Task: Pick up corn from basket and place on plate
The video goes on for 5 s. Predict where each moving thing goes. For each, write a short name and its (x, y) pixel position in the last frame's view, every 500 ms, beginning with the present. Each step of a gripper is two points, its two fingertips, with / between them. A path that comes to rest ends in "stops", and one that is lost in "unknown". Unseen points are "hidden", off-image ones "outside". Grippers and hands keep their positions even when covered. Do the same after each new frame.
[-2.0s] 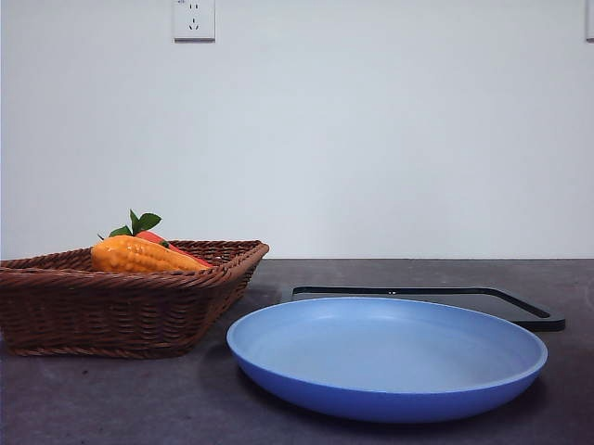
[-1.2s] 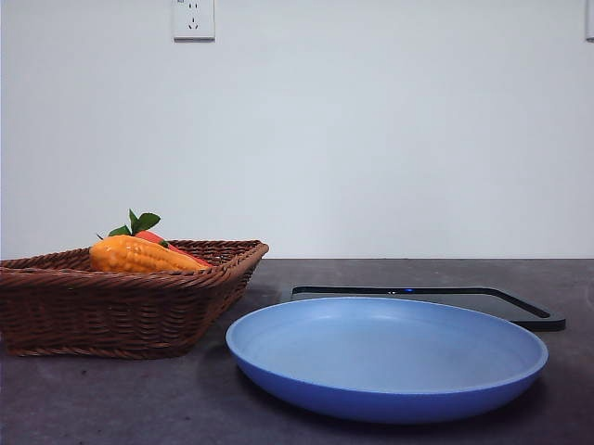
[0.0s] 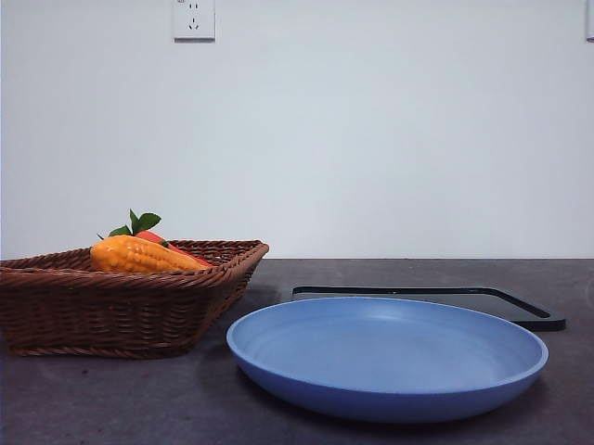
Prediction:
orange corn cob: (149, 259) (149, 259) (149, 259) (149, 259) (149, 259) (149, 259) (151, 260) (255, 137) (331, 113) (335, 173) (337, 175)
blue plate: (387, 358) (387, 358) (387, 358) (393, 337) (460, 249) (478, 214) (479, 210) (429, 212) (369, 187) (366, 193) (367, 194)
left gripper: outside outside outside outside (97, 146)/(154, 105) (121, 241)/(186, 233) (134, 267)/(181, 278) (248, 163)/(281, 136) (311, 121)/(355, 114) (306, 180)/(356, 182) (304, 180)/(355, 178)
right gripper: outside (538, 176)/(586, 205) (477, 327)/(531, 343) (499, 322)/(511, 326) (568, 219)/(577, 225) (586, 180)/(592, 188) (587, 176)/(592, 184) (529, 199)/(538, 204) (463, 202)/(472, 208) (460, 192)/(469, 197) (460, 192)/(469, 198)

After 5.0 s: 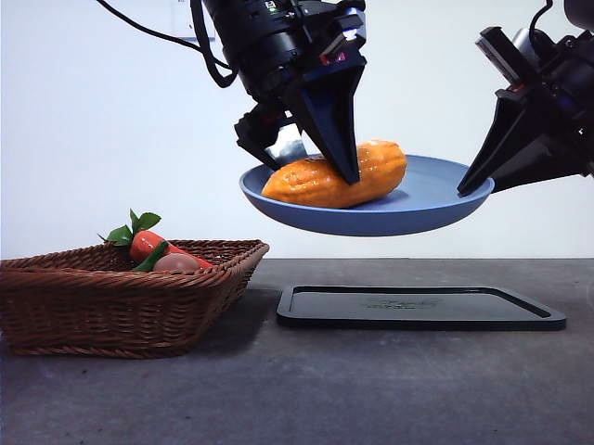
orange corn cob: (336, 175) (359, 173) (417, 199) (422, 254) (421, 280) stops
blue plate: (367, 194) (368, 189) (390, 200) (403, 254) (405, 284) stops
left gripper: (303, 183)/(355, 182) (314, 122)/(355, 99) (283, 99)/(321, 75) (282, 98)/(319, 73) (283, 97)/(320, 73) (281, 98)/(318, 74) (278, 97)/(304, 81) (294, 85)/(300, 83) (314, 71)/(319, 69) outside outside
right gripper: (460, 192)/(469, 197) (460, 202)/(468, 208) (482, 211)/(490, 217) (479, 262)/(487, 267) (478, 286)/(492, 297) (489, 230)/(516, 252) (530, 123)/(553, 136) (536, 95)/(544, 99) (521, 72)/(527, 78) (500, 36)/(505, 42) (491, 13)/(494, 18)

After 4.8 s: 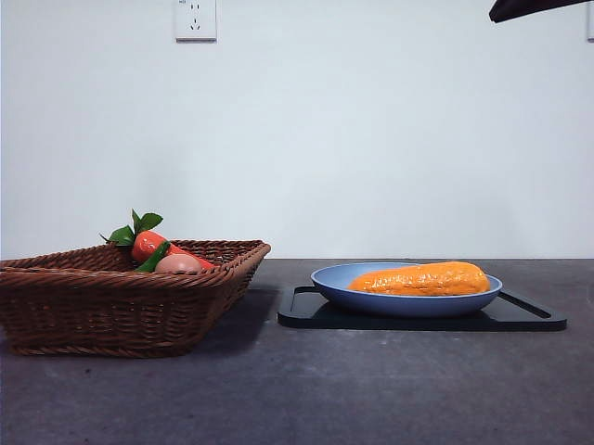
right gripper: (491, 16)/(495, 22) (490, 7)/(494, 10) (489, 0)/(493, 1) (489, 0)/(493, 1) (489, 0)/(493, 1) (489, 0)/(493, 1) outside outside outside outside outside

